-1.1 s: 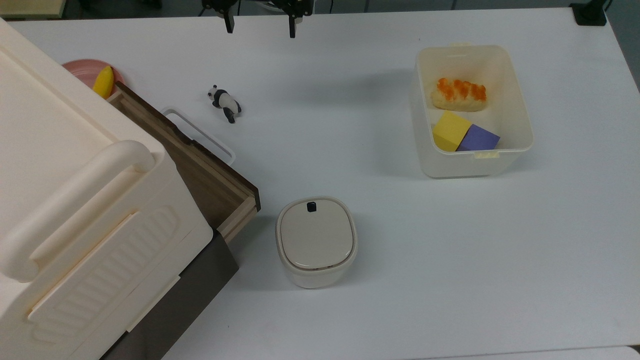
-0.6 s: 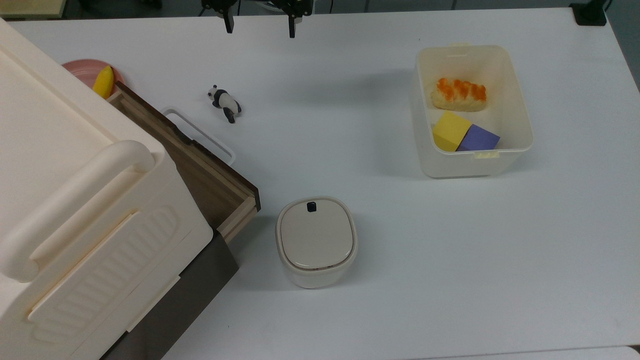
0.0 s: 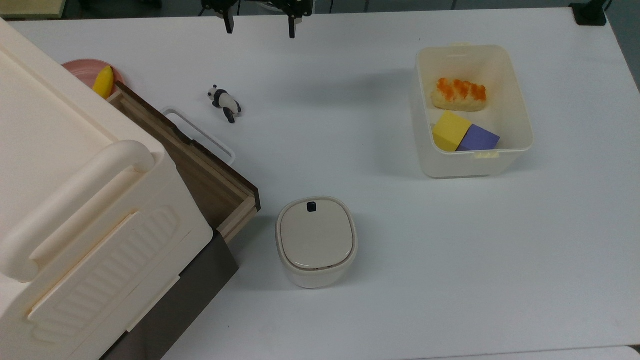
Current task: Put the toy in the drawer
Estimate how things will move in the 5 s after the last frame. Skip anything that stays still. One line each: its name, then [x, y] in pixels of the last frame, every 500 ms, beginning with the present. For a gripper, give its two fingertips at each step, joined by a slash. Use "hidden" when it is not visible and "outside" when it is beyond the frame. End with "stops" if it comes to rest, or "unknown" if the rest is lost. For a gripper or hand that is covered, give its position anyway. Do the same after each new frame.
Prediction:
gripper: [233, 30]/[289, 35] [230, 37]/[286, 33] [234, 48]/[286, 40] [224, 50]/[268, 33] [197, 65]/[233, 42] [193, 81]/[227, 56] [199, 98]/[230, 73] [207, 106]/[236, 80] [214, 115]/[241, 90] [221, 112]/[232, 101] [220, 116]/[233, 106]

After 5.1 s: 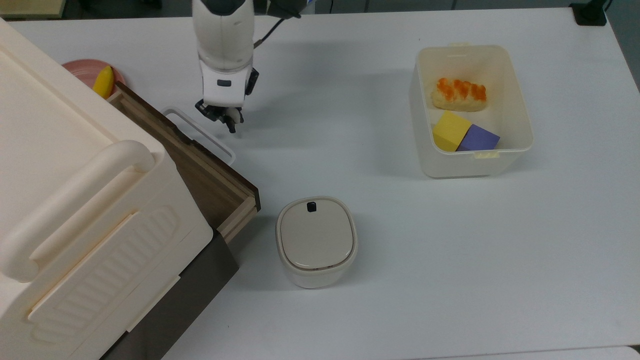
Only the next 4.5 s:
black and white panda toy: [228, 114] [255, 125] [254, 124] [210, 122] [162, 127] [152, 129] [158, 142] [167, 157] stops
gripper: [224, 119]/[237, 109] [250, 130]/[268, 122] [249, 129]/[270, 121] [197, 125]/[220, 119] [148, 133]/[172, 129] [139, 134]/[162, 130] [123, 131]/[174, 123] [168, 105]/[225, 97] [236, 64]/[292, 68] [245, 65]/[300, 72]

